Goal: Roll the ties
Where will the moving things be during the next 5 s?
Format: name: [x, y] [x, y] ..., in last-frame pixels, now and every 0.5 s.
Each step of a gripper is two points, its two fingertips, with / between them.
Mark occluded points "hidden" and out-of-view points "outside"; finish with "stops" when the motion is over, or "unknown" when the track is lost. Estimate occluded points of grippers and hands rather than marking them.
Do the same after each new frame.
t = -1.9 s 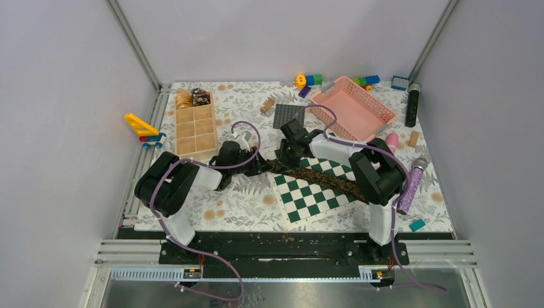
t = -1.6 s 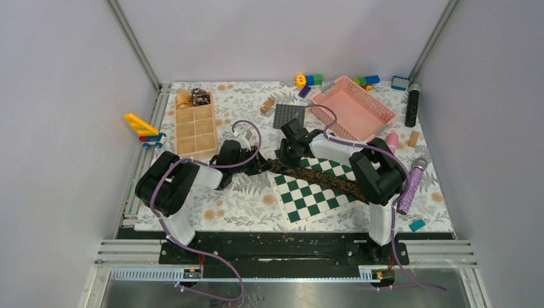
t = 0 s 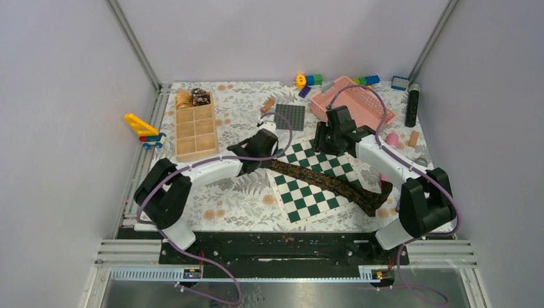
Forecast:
robot's left gripper: [259, 158]/[265, 159] [260, 157]/[266, 159] [263, 162]/[268, 165] [265, 162]/[270, 165] [269, 162]/[276, 168] [274, 166]/[281, 172] [276, 167]/[283, 173] [276, 168]/[283, 175] [276, 165]/[285, 172] [277, 159]/[287, 166] [246, 145]/[261, 145]
robot's right gripper: [312, 150]/[321, 151] [308, 133]/[317, 134] [315, 143]/[325, 143] [321, 154]/[330, 154] [321, 152]/[331, 152] [317, 119]/[329, 118] [323, 137]/[335, 135] [318, 142]/[332, 137] [321, 132]/[336, 128] [322, 118]/[337, 117] [297, 142]/[307, 145]

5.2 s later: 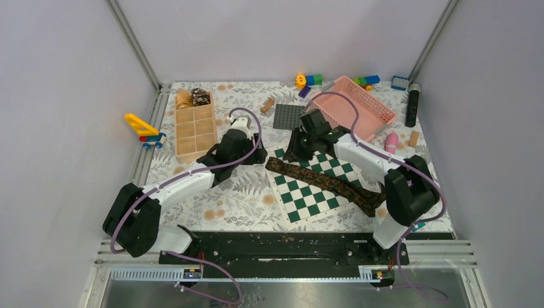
robot's left gripper: [252, 153]/[266, 152] [261, 156]/[273, 155] [262, 159]/[274, 158] [266, 163]/[276, 163] [268, 165]/[278, 164] [269, 165]/[278, 165] [271, 165]/[278, 164] [271, 165]/[278, 164] [262, 161]/[269, 161] [253, 160]/[260, 161] [249, 159]/[256, 161]
robot's right gripper: [284, 158]/[289, 159] [278, 163]/[281, 164] [279, 167]/[282, 168] [280, 167]/[283, 168] [280, 167]/[283, 168] [280, 167]/[283, 168] [280, 167]/[283, 168] [284, 153]/[290, 155] [310, 150]/[317, 152] stops

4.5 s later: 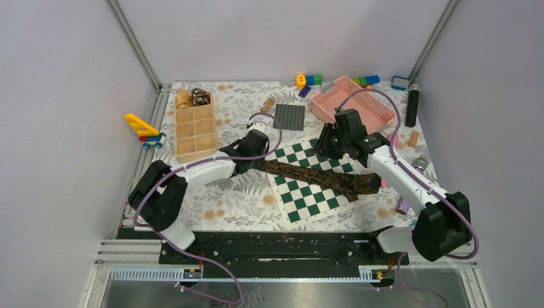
robot's left gripper: [252, 159]/[259, 160] [249, 159]/[256, 161] [249, 158]/[256, 161] [253, 160]/[259, 164] [255, 161]/[263, 165] [258, 162]/[267, 168] [261, 163]/[271, 169] [264, 157]/[276, 164] [265, 152]/[278, 159] stops
robot's right gripper: [313, 151]/[319, 153] [313, 152]/[320, 154] [315, 152]/[322, 154] [316, 151]/[323, 154] [317, 151]/[325, 154] [317, 151]/[325, 153] [318, 153]/[328, 156] [338, 163]/[350, 168] [349, 186]/[359, 191] [348, 191]/[356, 197] [347, 191]/[352, 195]

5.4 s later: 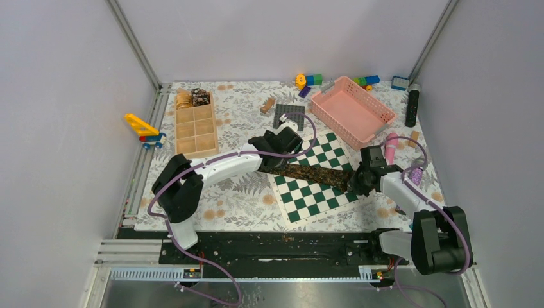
robot's left gripper: [264, 154]/[277, 159] [264, 154]/[277, 160] [263, 155]/[276, 161] [263, 155]/[276, 161] [258, 151]/[271, 155] [236, 153]/[252, 151] [239, 154]/[252, 150] [243, 157]/[255, 154] [248, 159]/[258, 156] [253, 161]/[263, 158] [255, 163]/[265, 160]
robot's right gripper: [348, 189]/[348, 189] [352, 182]/[352, 182] [355, 176]/[355, 176] [355, 177]/[357, 177] [353, 166]/[362, 172] [300, 150]/[312, 155] [264, 156]/[273, 159] [263, 161]/[269, 163] [265, 162]/[271, 164] stops

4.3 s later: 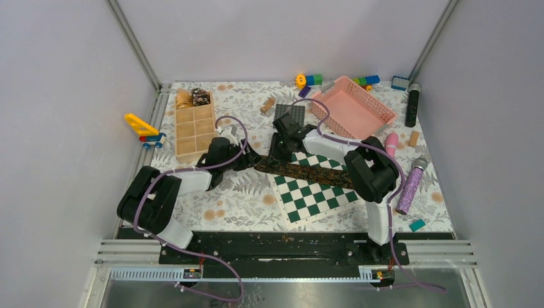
robot's left gripper: [251, 160]/[262, 157] [254, 163]/[264, 160] [258, 163]/[267, 161] [259, 164]/[266, 161] [259, 161]/[266, 159] [261, 159]/[269, 159] [256, 157]/[265, 158] [256, 156]/[265, 159] [259, 156]/[266, 159] [264, 158]/[270, 162] [267, 160]/[274, 165]
robot's right gripper: [267, 163]/[272, 165] [268, 164]/[273, 166] [268, 165]/[273, 166] [268, 165]/[274, 168] [284, 153]/[292, 155] [303, 158]/[310, 161] [308, 159]/[316, 162] [313, 156]/[321, 159] [320, 154]/[329, 157] [329, 153]/[338, 157] [331, 153]/[341, 158]

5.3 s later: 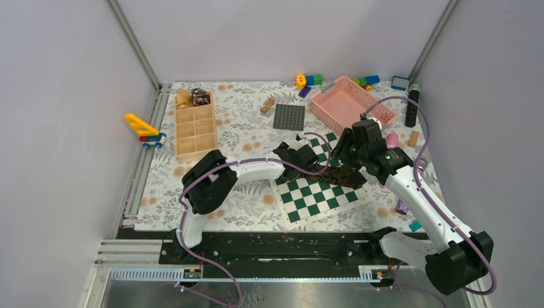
robot's left gripper: [269, 160]/[277, 166] [273, 163]/[282, 170] [276, 163]/[285, 170] [278, 157]/[289, 164] [274, 156]/[286, 163] [216, 138]/[234, 135] [210, 146]/[230, 142] [202, 144]/[223, 139] stops
robot's right gripper: [331, 153]/[342, 158] [330, 154]/[343, 159] [331, 154]/[345, 159] [336, 132]/[360, 141] [334, 102]/[360, 105] [290, 143]/[309, 134] [267, 167]/[278, 152] [268, 172]/[277, 155] [268, 175]/[276, 157] [271, 171]/[276, 159] [272, 168]/[275, 162]

